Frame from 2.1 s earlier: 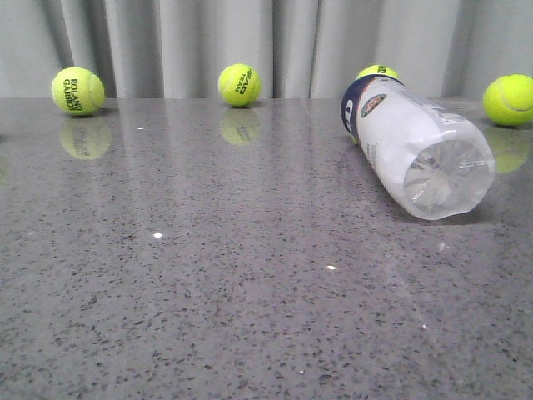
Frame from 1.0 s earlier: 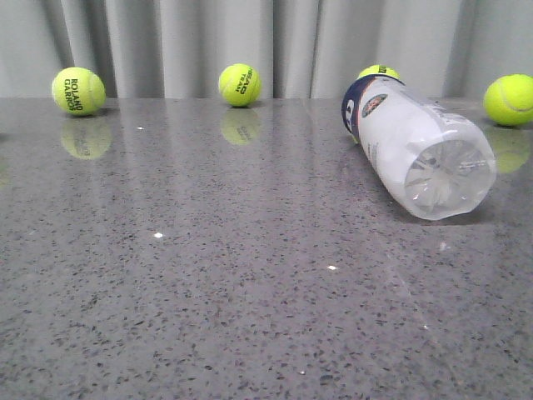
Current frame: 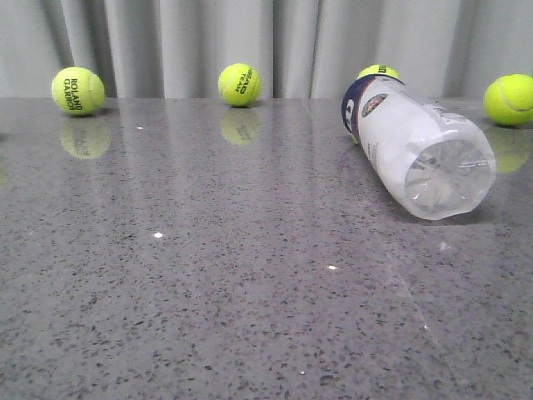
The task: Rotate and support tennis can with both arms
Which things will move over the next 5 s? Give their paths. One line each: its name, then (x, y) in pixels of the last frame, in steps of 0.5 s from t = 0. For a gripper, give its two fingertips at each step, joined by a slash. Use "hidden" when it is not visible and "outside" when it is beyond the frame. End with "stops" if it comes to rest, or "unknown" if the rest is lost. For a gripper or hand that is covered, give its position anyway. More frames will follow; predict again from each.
white and blue tennis ball can: (415, 144) (415, 144) (415, 144) (415, 144) (417, 144) (423, 144) (413, 118) (340, 76) (272, 108) (268, 132) (266, 136)
robot's right gripper: outside outside outside (473, 49)/outside (416, 136)/(481, 148) (405, 168)/(468, 178) (395, 151)/(445, 156) (335, 117)/(341, 95) (289, 170)/(279, 140) (289, 183)/(277, 146) (289, 183)/(277, 146)

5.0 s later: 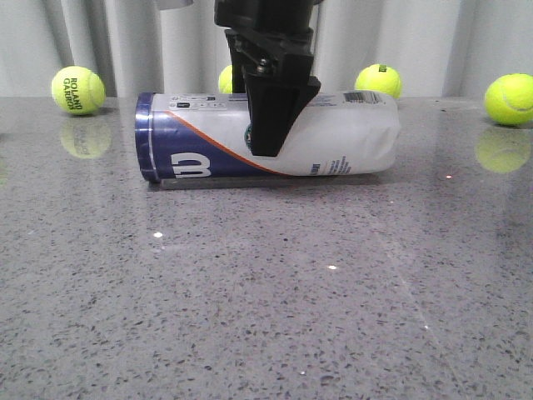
robot's left gripper: outside outside outside outside outside outside outside outside outside/(19, 43) (95, 130)/(131, 78) (185, 134)/(215, 85)
robot's right gripper: (289, 183)/(277, 146) (291, 73)/(307, 48) outside outside outside outside outside outside stops

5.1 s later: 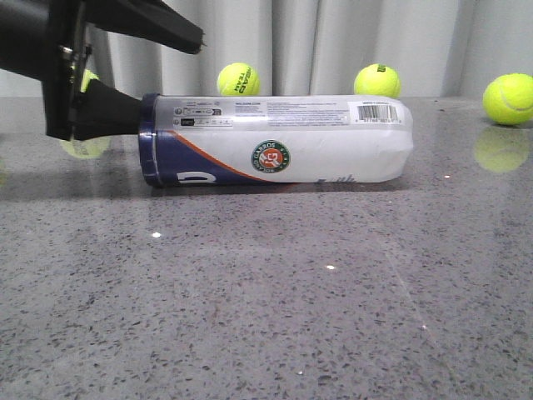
white and blue tennis ball can: (274, 140) (276, 135) (281, 125) (259, 77) (199, 46) (163, 48) (172, 53) (191, 49) (229, 46) stops
robot's left gripper: (196, 140)/(225, 90) (220, 149)/(247, 100) (238, 115)/(242, 107) (241, 73)/(243, 68) outside outside outside outside outside outside outside

